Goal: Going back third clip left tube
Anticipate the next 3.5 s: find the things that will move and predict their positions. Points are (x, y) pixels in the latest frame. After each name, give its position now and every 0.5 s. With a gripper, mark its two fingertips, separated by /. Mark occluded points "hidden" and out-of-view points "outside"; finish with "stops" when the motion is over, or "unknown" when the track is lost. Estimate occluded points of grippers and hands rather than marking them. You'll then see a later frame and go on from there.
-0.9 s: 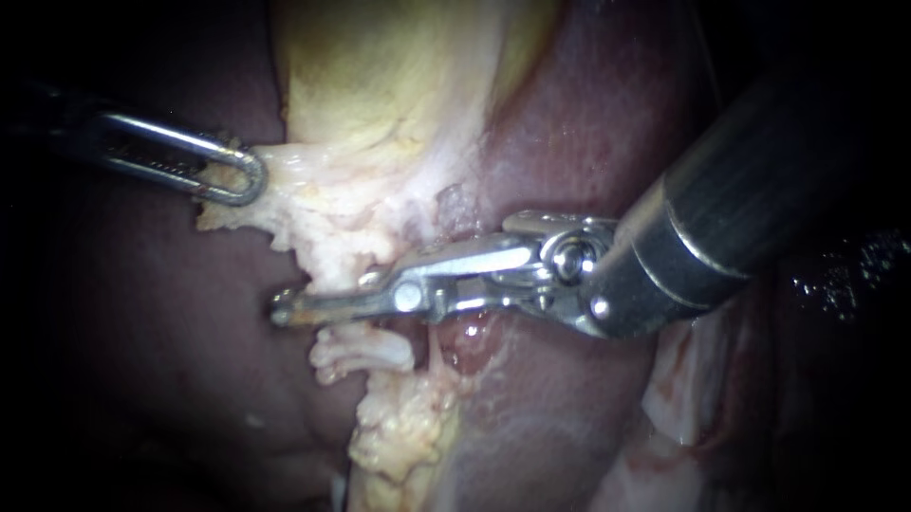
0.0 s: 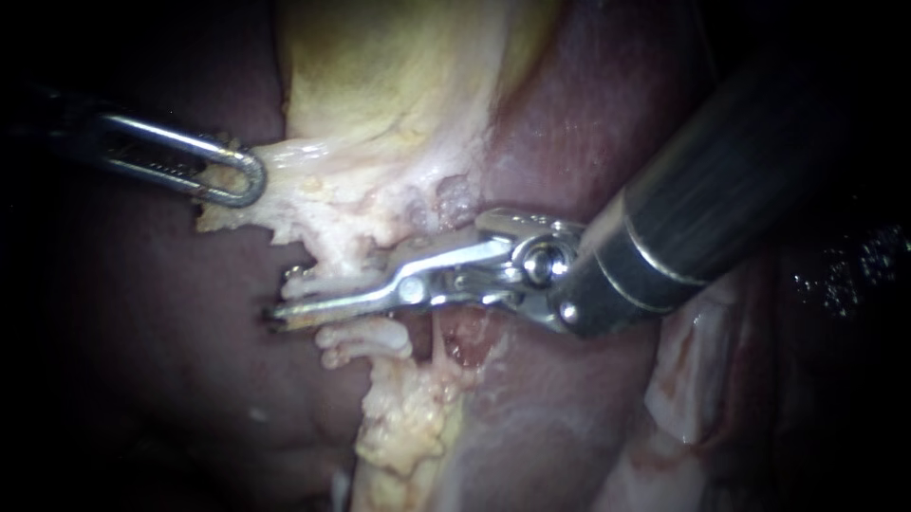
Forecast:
white surgical clip: (329, 280) (334, 280) (340, 280) (343, 280) (346, 280) (361, 280) (376, 280) (389, 280)
yellow gallbladder with duct: (394, 117) (394, 117) (393, 117) (393, 117) (395, 117) (403, 120) (411, 123) (417, 125)
left gripper: (265, 181)/(259, 189) (264, 182)/(259, 190) (264, 183)/(258, 191) (263, 183)/(258, 192) (267, 185)/(262, 194) (287, 193)/(281, 202) (307, 201)/(300, 211) (323, 208)/(316, 218)
right gripper: (266, 310)/(270, 324) (320, 285)/(319, 324) (373, 261)/(367, 323) (430, 248)/(424, 328) (482, 252)/(485, 339) (501, 252)/(505, 341) (520, 253)/(525, 344) (535, 253)/(541, 346)

